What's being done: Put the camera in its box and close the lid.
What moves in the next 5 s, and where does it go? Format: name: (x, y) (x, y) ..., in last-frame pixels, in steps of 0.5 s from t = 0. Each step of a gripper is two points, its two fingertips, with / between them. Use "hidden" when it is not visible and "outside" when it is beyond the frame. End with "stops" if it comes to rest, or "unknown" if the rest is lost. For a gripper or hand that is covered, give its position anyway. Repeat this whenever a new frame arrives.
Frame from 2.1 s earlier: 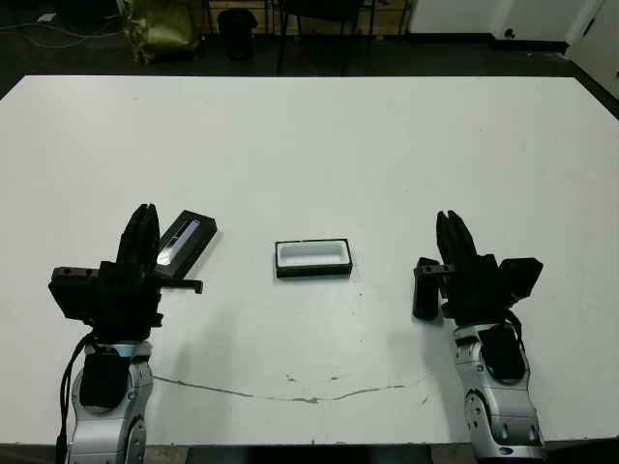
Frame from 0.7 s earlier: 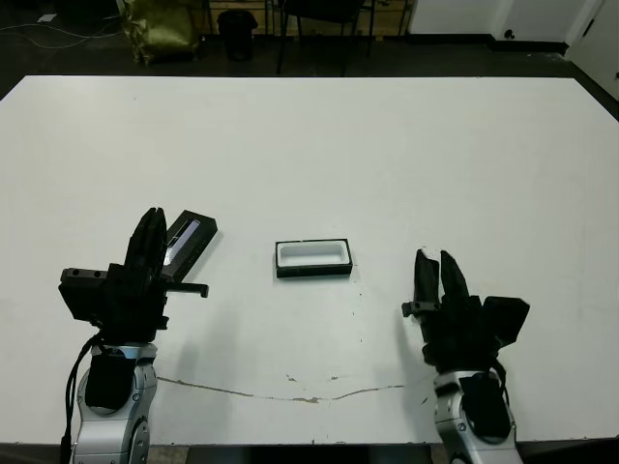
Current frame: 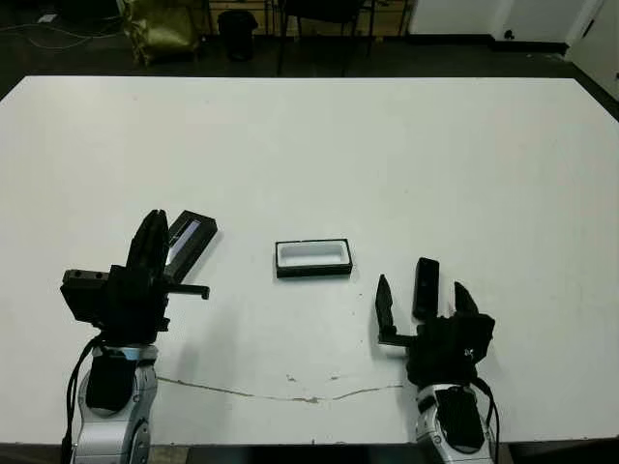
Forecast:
slim black camera: (426, 289) (426, 289) (426, 289) (426, 290) (427, 291) (436, 292) (424, 282) (447, 256) (463, 192) (434, 134) (362, 141)
left gripper: (155, 210)/(162, 211) (157, 212)/(165, 213) (161, 213)/(168, 213) (167, 210)/(175, 211) (175, 207)/(183, 208) (174, 204)/(183, 205) (174, 203)/(182, 204) (173, 205)/(182, 206) (172, 208)/(180, 209) stops
right gripper: (382, 275)/(456, 281) (388, 272)/(462, 285) (396, 268)/(468, 286) (400, 275)/(457, 290) (414, 290)/(440, 295) (422, 297)/(451, 303) (408, 287)/(437, 292) (433, 270)/(464, 268) (449, 213)/(483, 204) (429, 158)/(459, 136) (366, 161)/(379, 131)

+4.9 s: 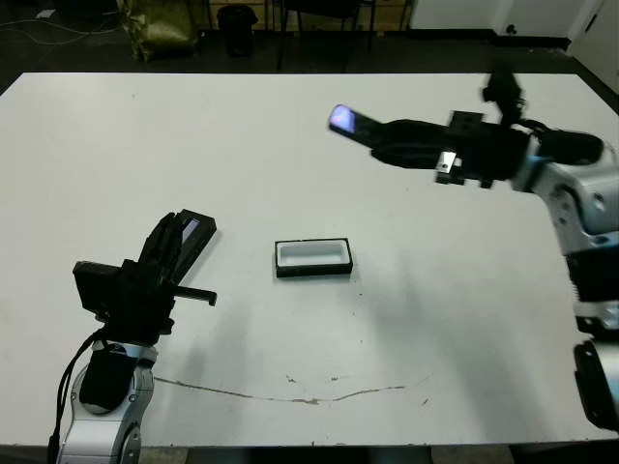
slim black camera: (368, 131) (336, 177) (321, 210) (330, 222) (326, 238) (319, 241) (315, 239) (315, 241) (314, 247) (310, 251) (306, 252)
left gripper: (171, 213)/(179, 214) (172, 214)/(180, 215) (173, 216)/(181, 218) (172, 220)/(180, 222) (174, 222)/(181, 224) (175, 225)/(182, 227) (177, 227)/(183, 229) (177, 228)/(184, 229) (177, 229)/(184, 230) stops
right gripper: (371, 153)/(386, 123) (344, 195)/(350, 166) (330, 225)/(332, 196) (339, 236)/(340, 209) (338, 250)/(337, 223) (331, 253)/(329, 225) (326, 251)/(324, 224) (326, 253)/(324, 226) (324, 258)/(321, 230) (320, 262)/(317, 234) (316, 263)/(312, 236)

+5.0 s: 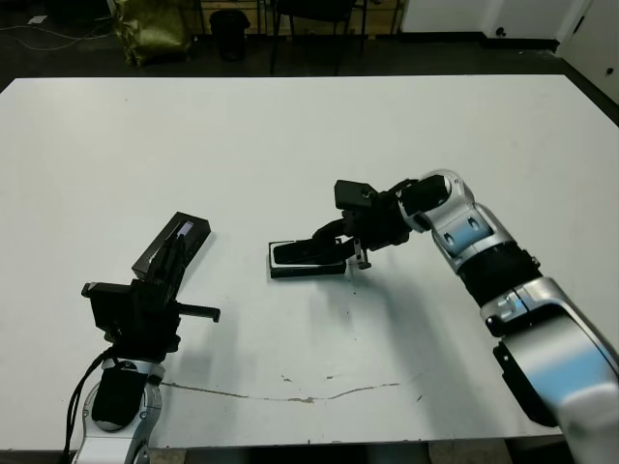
left gripper: (175, 233)/(183, 235) (175, 233)/(183, 235) (175, 232)/(183, 234) (143, 223)/(152, 224) (120, 217)/(135, 222) (131, 223)/(174, 247) (140, 232)/(206, 267) (137, 245)/(203, 264) (125, 238)/(193, 265) (135, 233)/(202, 260) (130, 237)/(195, 262)
right gripper: (316, 263)/(312, 236) (295, 264)/(285, 209) (291, 214)/(304, 139) (338, 211)/(348, 175) (376, 210)/(384, 204) (381, 215)/(389, 209) (384, 220)/(392, 216) (381, 228)/(390, 224) stops

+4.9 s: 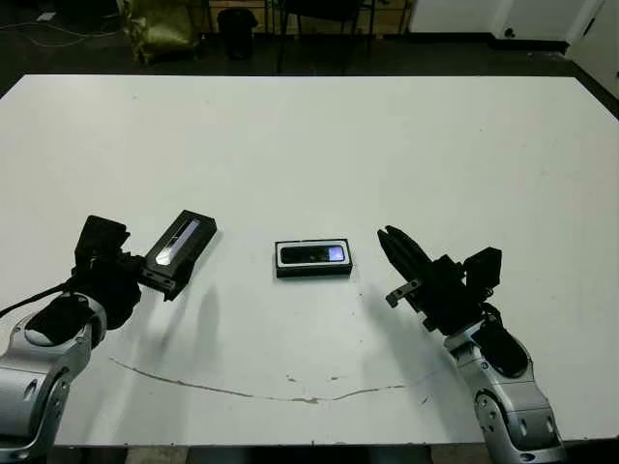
black box lid: (178, 247) (178, 247) (178, 247) (178, 247) (178, 247) (178, 247) (179, 247) (183, 247) (188, 247) (192, 249) (203, 239)
left gripper: (130, 234)/(195, 260) (132, 251)/(195, 269) (132, 253)/(196, 269) (133, 255)/(197, 269) (135, 255)/(199, 268) (143, 253)/(204, 269) (147, 255)/(206, 272) (153, 255)/(207, 271) (159, 256)/(205, 270) (163, 257)/(204, 271) (170, 244)/(212, 266)
right gripper: (378, 230)/(386, 226) (379, 233)/(388, 229) (380, 234)/(389, 230) (381, 236)/(389, 231) (381, 237)/(390, 232) (382, 237)/(390, 232) (383, 237)/(391, 233) (384, 238)/(392, 234) (385, 239)/(394, 234) (386, 241)/(394, 237) (387, 243)/(395, 239)

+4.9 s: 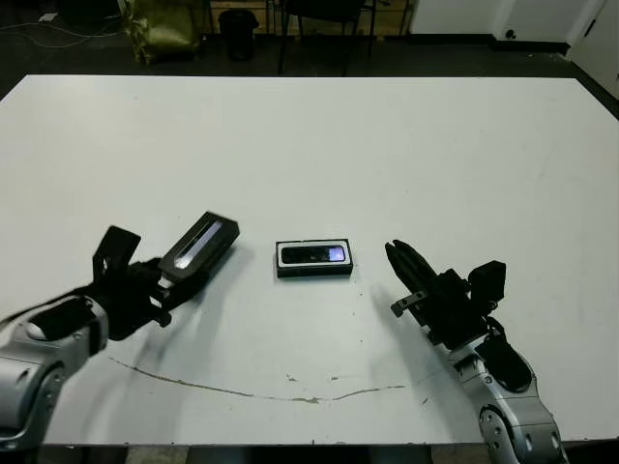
black box lid: (199, 249) (220, 198) (258, 198) (286, 217) (301, 229) (313, 238) (320, 243) (319, 240) (318, 241) stops
left gripper: (167, 257)/(210, 275) (179, 193)/(218, 230) (221, 184)/(247, 228) (253, 200)/(272, 242) (270, 209)/(283, 251) (284, 216)/(291, 258) (292, 219)/(296, 261) (291, 217)/(296, 258) (291, 216)/(294, 258) (288, 217)/(292, 260) (285, 219)/(291, 261)
right gripper: (386, 244)/(394, 240) (391, 241)/(398, 237) (402, 238)/(410, 235) (408, 236)/(417, 233) stops

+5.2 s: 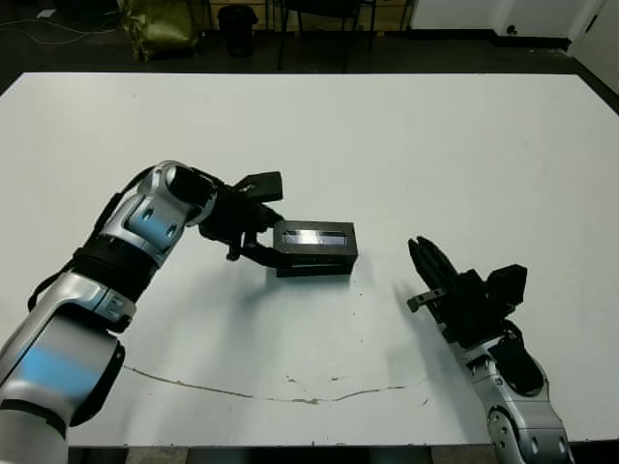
left gripper: (284, 219)/(291, 262) (289, 221)/(295, 263) (296, 225)/(297, 266) (294, 224)/(295, 266) (293, 224)/(294, 266) (291, 224)/(293, 266) (287, 225)/(291, 267) (283, 227)/(287, 269) (281, 227)/(285, 270) (280, 228)/(285, 271) (279, 231)/(285, 278)

